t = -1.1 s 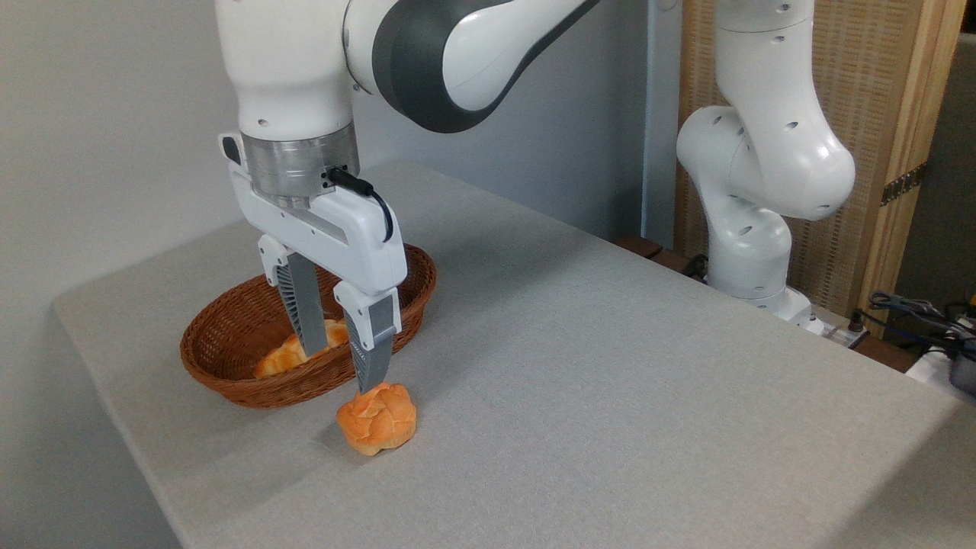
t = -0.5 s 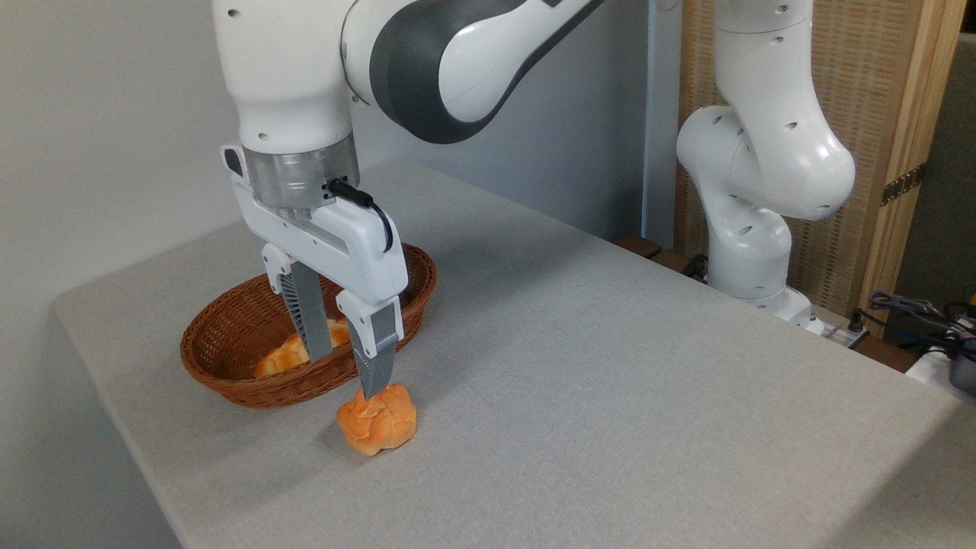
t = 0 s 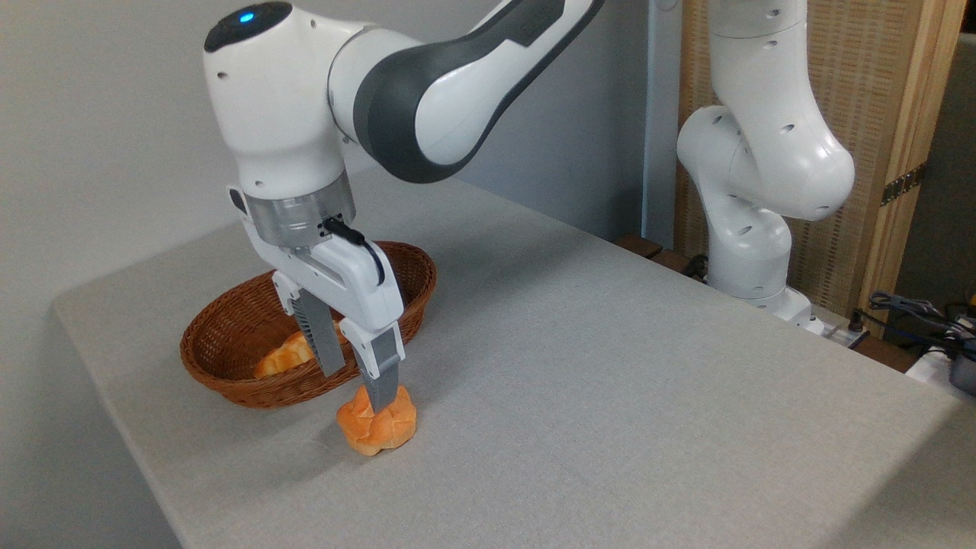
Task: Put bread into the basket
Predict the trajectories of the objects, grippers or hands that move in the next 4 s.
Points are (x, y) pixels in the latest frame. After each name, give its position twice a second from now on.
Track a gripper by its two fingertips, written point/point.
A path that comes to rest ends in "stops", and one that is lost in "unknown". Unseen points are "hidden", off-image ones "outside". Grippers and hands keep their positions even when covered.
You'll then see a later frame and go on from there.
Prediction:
round orange bread roll: (377, 418) (376, 417) (375, 416) (377, 418) (380, 421) (364, 411) (313, 337) (300, 321) (299, 323)
robot gripper: (383, 410)/(334, 375) (397, 421)/(350, 387) (412, 432)/(366, 400) (409, 432)/(371, 404) (407, 430)/(374, 406) (386, 411)/(356, 389) (334, 338)/(310, 317) (321, 321)/(295, 294) (320, 322)/(291, 287)

